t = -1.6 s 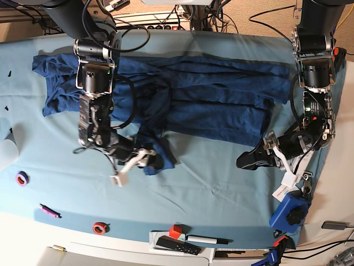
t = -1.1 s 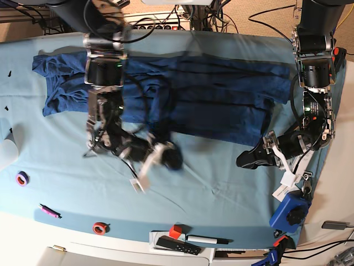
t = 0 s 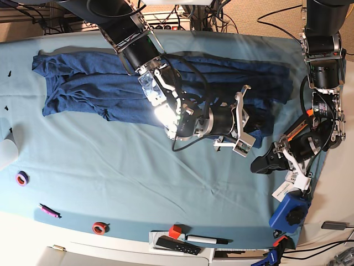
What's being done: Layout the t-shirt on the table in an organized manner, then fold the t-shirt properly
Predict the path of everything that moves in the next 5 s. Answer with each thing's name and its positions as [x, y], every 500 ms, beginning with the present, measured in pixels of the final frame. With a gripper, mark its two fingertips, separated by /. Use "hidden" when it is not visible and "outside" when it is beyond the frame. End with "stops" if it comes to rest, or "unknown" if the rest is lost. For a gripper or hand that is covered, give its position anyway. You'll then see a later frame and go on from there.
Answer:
dark blue t-shirt: [166, 95] [166, 95] [166, 95] [166, 95] [166, 95] [166, 95] [166, 95] [166, 95] [166, 95] [161, 94] [145, 92]
robot's left gripper: [261, 175]/[256, 174] [261, 175]/[256, 174] [270, 167]/[265, 166] [274, 141]/[269, 140] [287, 114]/[281, 113] [286, 107]/[280, 105] [272, 113]/[265, 112] [264, 113]/[256, 112] [260, 108]/[257, 107] [247, 105]/[247, 105] [205, 120]/[204, 119]
robot's right gripper: [263, 118]/[262, 119] [262, 111]/[253, 128] [200, 169]/[184, 178] [132, 150]/[119, 153] [106, 117]/[91, 125] [105, 96]/[89, 103] [57, 96]/[41, 96] [51, 95]/[36, 94] [51, 95]/[36, 94] [50, 95]/[36, 94] [48, 94]/[34, 92]

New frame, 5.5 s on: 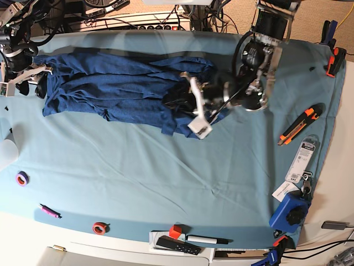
dark blue t-shirt: [136, 91] [132, 92] [129, 92] stops
robot's left gripper: [169, 107]/[168, 106] [146, 106]/[145, 105] [147, 116]/[137, 103] [173, 121]/[173, 120] [221, 129]/[220, 128] [180, 99]/[179, 98] [151, 76]/[151, 75] [207, 124]/[194, 115] [200, 115]/[189, 108] [208, 121]/[196, 114] [205, 121]/[194, 115]

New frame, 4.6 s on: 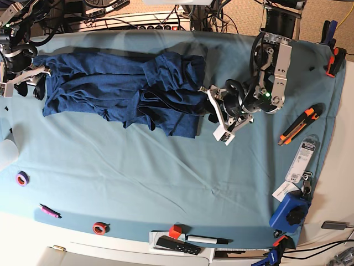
robot's left gripper: [210, 122]/[198, 116] [205, 121]/[194, 115] [200, 119]/[200, 119] [173, 95]/[173, 95] [157, 85]/[157, 85] [136, 58]/[135, 57] [140, 80]/[136, 63] [178, 122]/[171, 110] [176, 126]/[168, 114] [182, 118]/[174, 106] [180, 116]/[178, 112]

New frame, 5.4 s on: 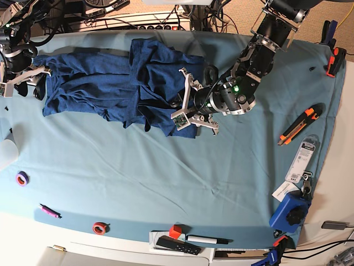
robot's left gripper: [178, 117]/[173, 108] [177, 123]/[172, 114] [175, 119]/[172, 113] [173, 120]/[172, 120] [139, 127]/[139, 126] [131, 144]/[131, 144] [165, 134]/[159, 121] [161, 129]/[154, 114] [145, 127]/[145, 126] [154, 128]/[147, 113] [152, 126]/[151, 125]

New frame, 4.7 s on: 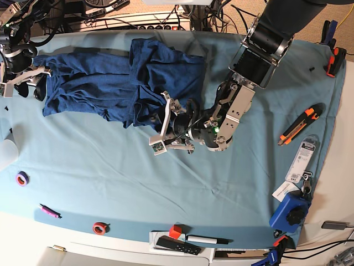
robot's left gripper: [157, 130]/[151, 118] [145, 135]/[145, 134] [139, 153]/[138, 152] [133, 127]/[133, 126] [122, 140]/[122, 139] [110, 144]/[97, 128] [111, 152]/[100, 133] [158, 151]/[148, 136] [200, 133]/[192, 124] [195, 117]/[188, 110] [194, 117]/[186, 110]
robot's right gripper: [46, 95]/[32, 93] [46, 95]/[32, 92] [46, 95]/[32, 92] [46, 95]/[32, 93] [49, 94]/[34, 92] [54, 93]/[40, 90] [55, 93]/[40, 90] [55, 93]/[41, 90] [38, 89]/[25, 83] [46, 101]/[36, 93] [50, 94]/[44, 86]

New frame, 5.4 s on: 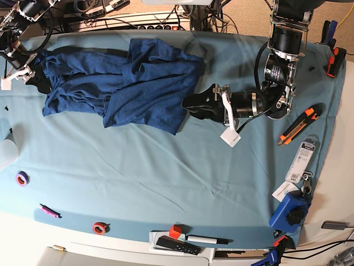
dark blue t-shirt: [126, 86] [126, 86] [127, 86] [133, 86] [145, 86] [153, 86] [158, 86] [158, 87] [158, 88] stops
robot's left gripper: [194, 117]/[186, 110] [194, 117]/[186, 110] [204, 136]/[196, 128] [221, 127]/[213, 120] [221, 124]/[213, 118] stops
robot's right gripper: [53, 88]/[49, 81] [67, 90]/[62, 85] [67, 84]/[66, 84] [71, 101]/[71, 101] [126, 107]/[125, 108] [160, 90]/[159, 91] [168, 110]/[167, 110] [172, 108]/[160, 114] [184, 110]/[175, 119] [120, 132]/[108, 136] [94, 107]/[82, 106]

